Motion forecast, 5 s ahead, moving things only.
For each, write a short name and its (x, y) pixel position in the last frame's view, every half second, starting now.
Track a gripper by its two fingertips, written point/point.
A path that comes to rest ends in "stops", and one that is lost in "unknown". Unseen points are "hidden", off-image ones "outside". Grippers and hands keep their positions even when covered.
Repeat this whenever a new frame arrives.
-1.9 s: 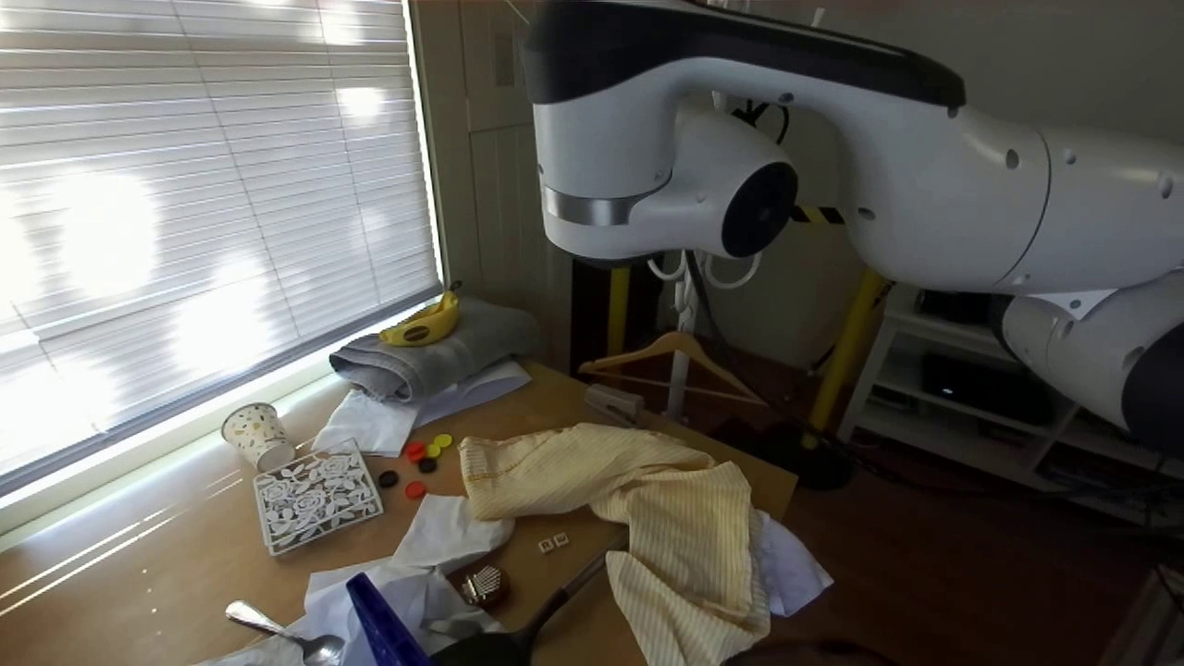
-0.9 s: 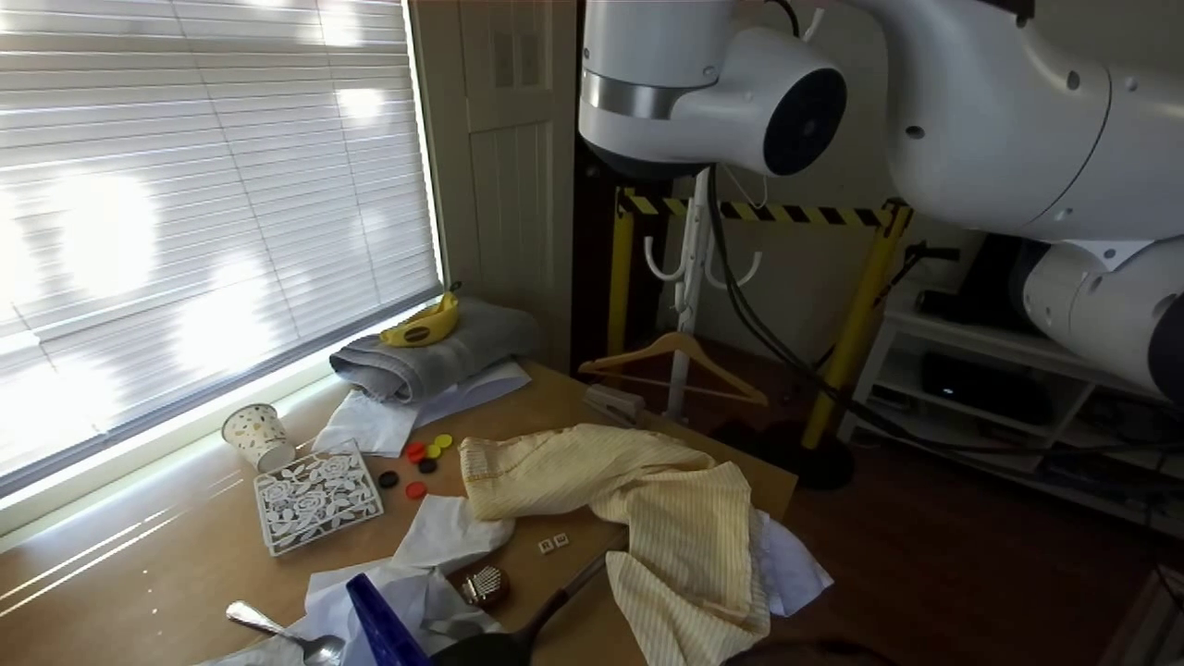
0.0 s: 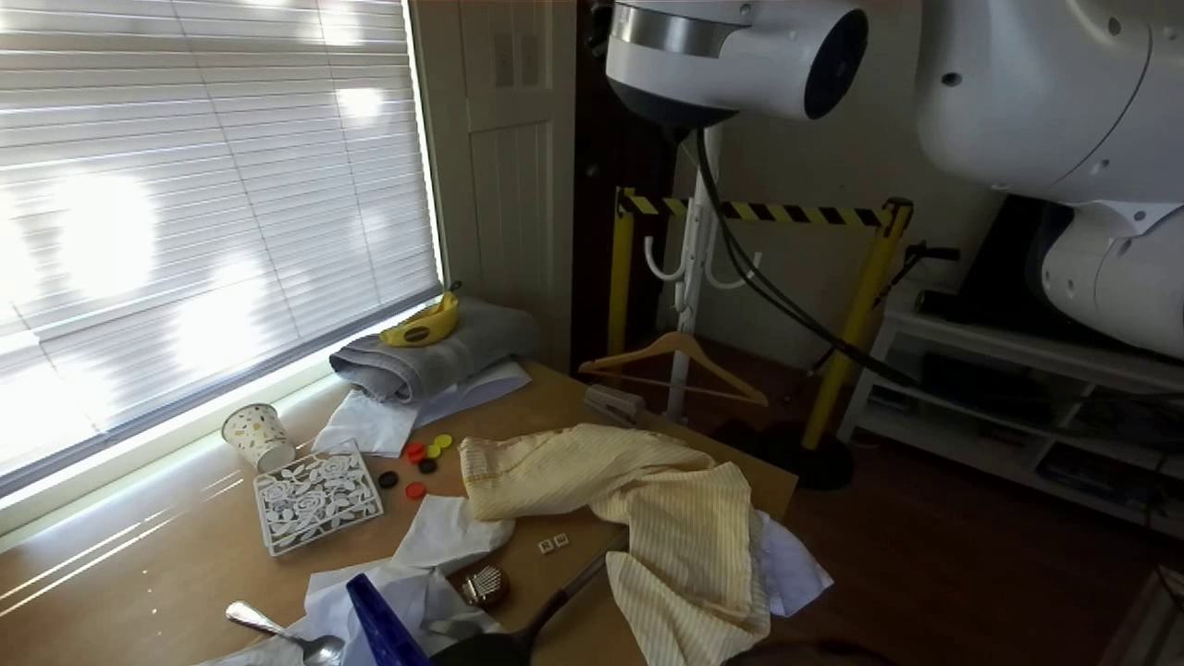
white wire clothes hanger: (694, 67) (699, 69) (695, 61) (692, 54) (691, 48) (692, 52) (687, 64) (676, 74) (673, 70) (651, 86) (642, 88)
gripper: outside (640, 18)/(636, 22) (639, 27)/(635, 31) outside outside outside (647, 41)/(644, 46) (642, 68)/(640, 73) (646, 35)/(643, 41) (613, 89)/(611, 95) (604, 98)/(603, 103)

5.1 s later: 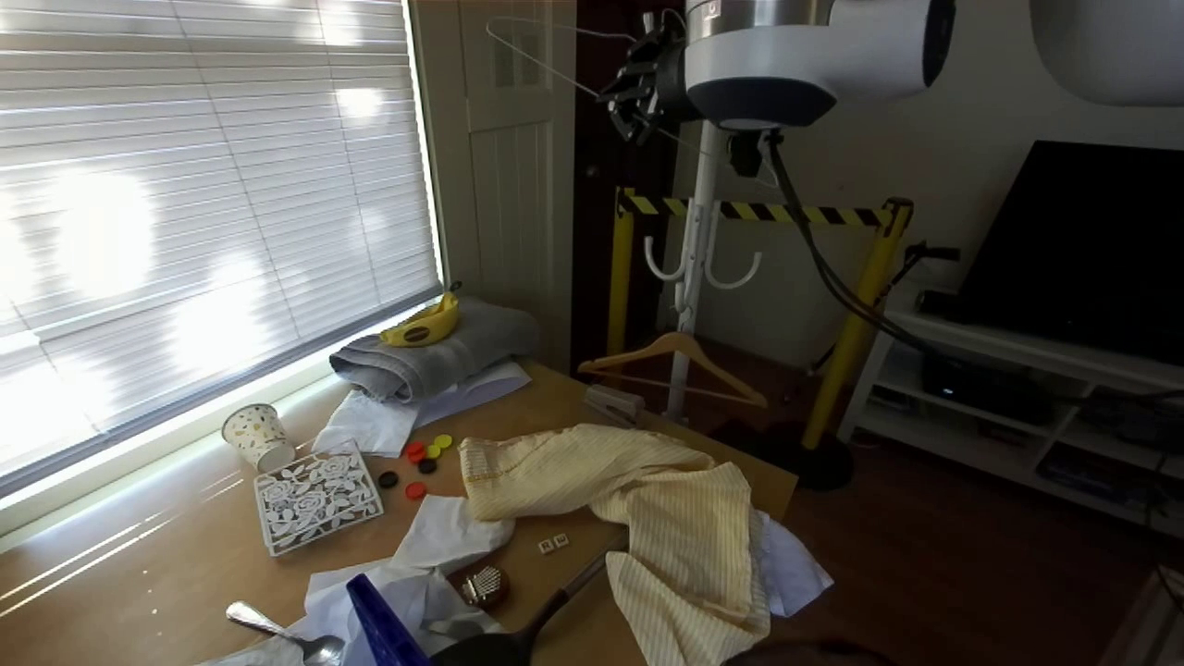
white wire clothes hanger: (642, 87) (689, 52) (672, 74) (674, 89) (707, 63) (758, 68) (751, 63) (751, 36) (739, 24) (732, 52) (728, 92)
gripper: (606, 92)/(605, 97) (643, 25)/(641, 30) (633, 61)/(631, 66) (627, 75)/(624, 80) (646, 19)/(643, 23) outside outside outside outside outside outside

